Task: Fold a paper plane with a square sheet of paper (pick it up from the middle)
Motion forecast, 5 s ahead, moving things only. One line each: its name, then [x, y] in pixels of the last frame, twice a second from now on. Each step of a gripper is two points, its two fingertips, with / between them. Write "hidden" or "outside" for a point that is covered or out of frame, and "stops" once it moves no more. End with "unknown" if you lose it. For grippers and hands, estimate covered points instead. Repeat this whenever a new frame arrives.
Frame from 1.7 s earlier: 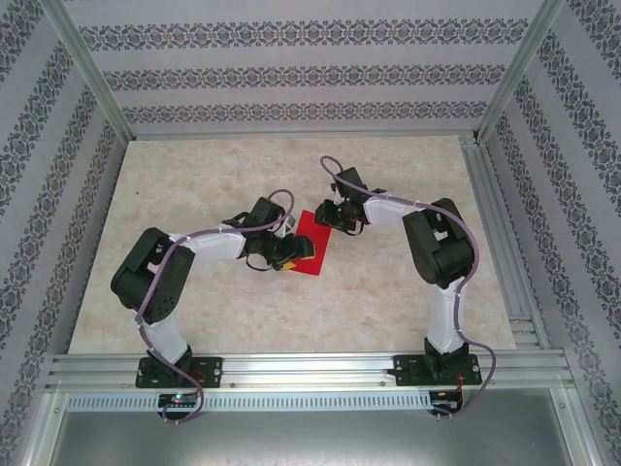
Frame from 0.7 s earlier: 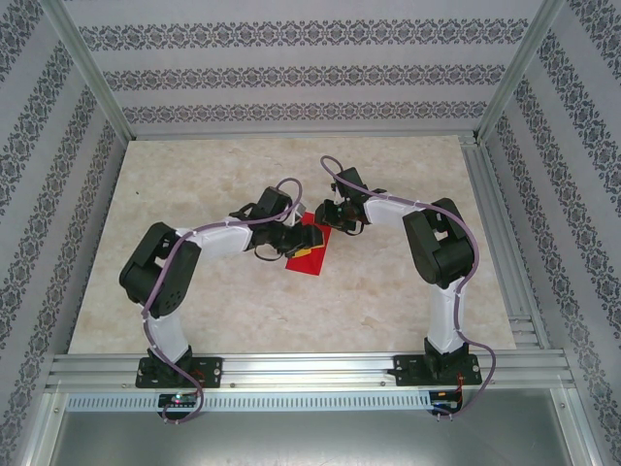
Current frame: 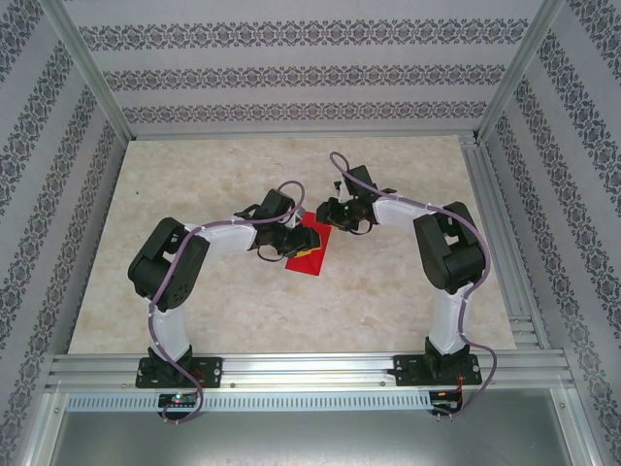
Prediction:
robot's right gripper: [315, 221]/[323, 225] [322, 239]/[330, 242] [317, 244]/[324, 247] stops

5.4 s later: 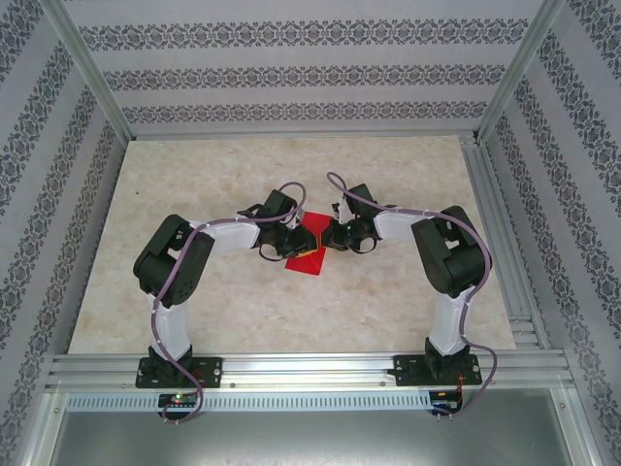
robot's left gripper: [304, 244]/[310, 242] [304, 246]/[309, 244] [302, 247]/[307, 245] [302, 247]/[307, 246] [302, 247]/[307, 246] [302, 247]/[307, 246] [302, 247]/[306, 246] [303, 247]/[307, 246] [302, 244]/[307, 242] [300, 236]/[305, 235] [294, 237]/[299, 236]

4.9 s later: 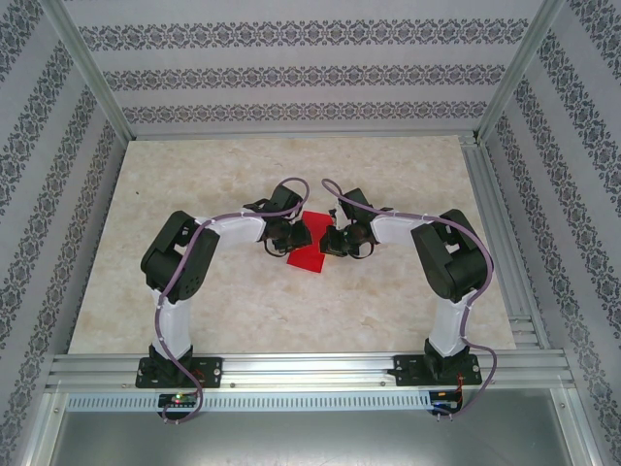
robot's right gripper: [319, 254]/[320, 254] [319, 254]/[320, 254] [318, 254]/[320, 254] [318, 249]/[320, 250] [307, 262]/[310, 262] [310, 269]/[312, 270] stops

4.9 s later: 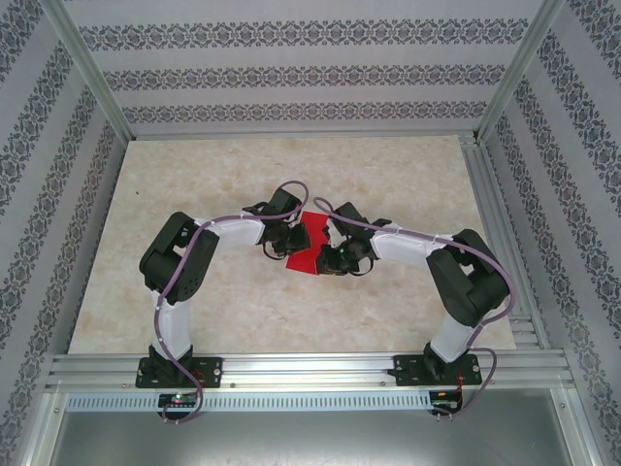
robot's left gripper: [297, 242]/[300, 241] [297, 242]/[300, 241] [297, 242]/[300, 241] [297, 242]/[300, 241] [297, 242]/[300, 241] [298, 242]/[301, 241] [301, 243]/[304, 242] [307, 252]/[310, 251] [295, 239]/[298, 238] [276, 225]/[282, 222] [272, 237]/[286, 231]
robot's right gripper: [315, 275]/[318, 276] [306, 270]/[309, 271] [314, 281]/[317, 281] [307, 266]/[310, 266] [311, 270]/[314, 270] [315, 274]/[317, 275] [316, 276]/[318, 277] [317, 276]/[319, 277] [317, 277]/[319, 277] [314, 271]/[320, 272] [309, 237]/[318, 239]

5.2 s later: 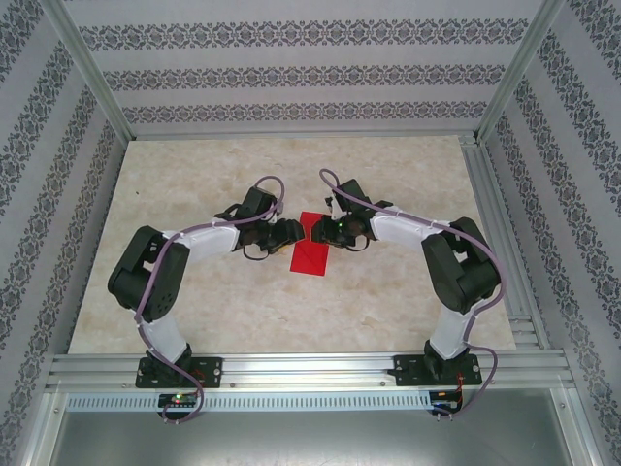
red paper sheet: [311, 245] [311, 245] [313, 243] [315, 243] [315, 243] [315, 243] [316, 242] [298, 221] [261, 205] [259, 211] [277, 227]
robot's left gripper: [282, 237]/[296, 231] [291, 245]/[302, 240] [297, 245]/[306, 241] [299, 244]/[306, 241] [299, 244]/[306, 241] [300, 242]/[308, 238] [306, 235]/[312, 232] [302, 232]/[303, 231] [255, 194]/[257, 194] [262, 207]/[264, 208] [285, 227]/[289, 230]
robot's right gripper: [310, 242]/[318, 243] [315, 248]/[322, 249] [319, 248]/[327, 249] [321, 241]/[331, 241] [314, 247]/[319, 247] [321, 248]/[326, 248] [322, 246]/[327, 246] [335, 230]/[348, 233] [347, 217]/[375, 224] [359, 215]/[388, 223] [367, 215]/[396, 227]

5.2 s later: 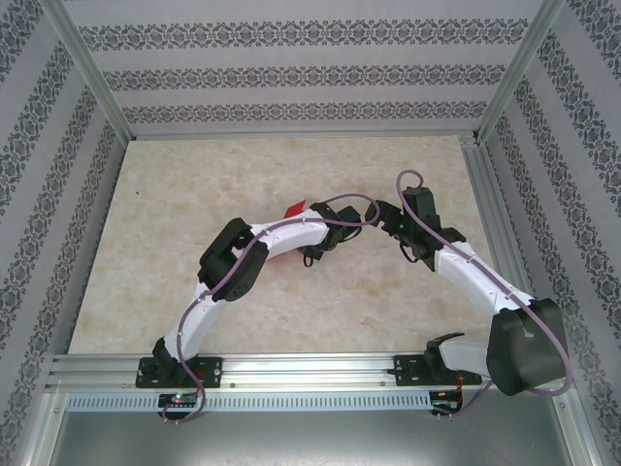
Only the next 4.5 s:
red paper sheet: [284, 233] [291, 236] [295, 233] [296, 234] [299, 235] [299, 240] stops
robot's left gripper: [287, 229]/[294, 234] [289, 215]/[310, 223] [272, 234]/[296, 252] [282, 236]/[293, 248] [299, 246]/[300, 247] [301, 235]/[303, 236] [292, 239]/[294, 239] [291, 234]/[294, 235] [287, 235]/[291, 236] [284, 235]/[288, 236]
robot's right gripper: [368, 215]/[397, 227] [360, 217]/[387, 229] [339, 226]/[364, 238] [342, 224]/[365, 237] [349, 220]/[372, 234] [348, 220]/[369, 233] [330, 233]/[345, 240] [311, 236]/[320, 239] [306, 235]/[311, 237] [303, 235]/[308, 237]

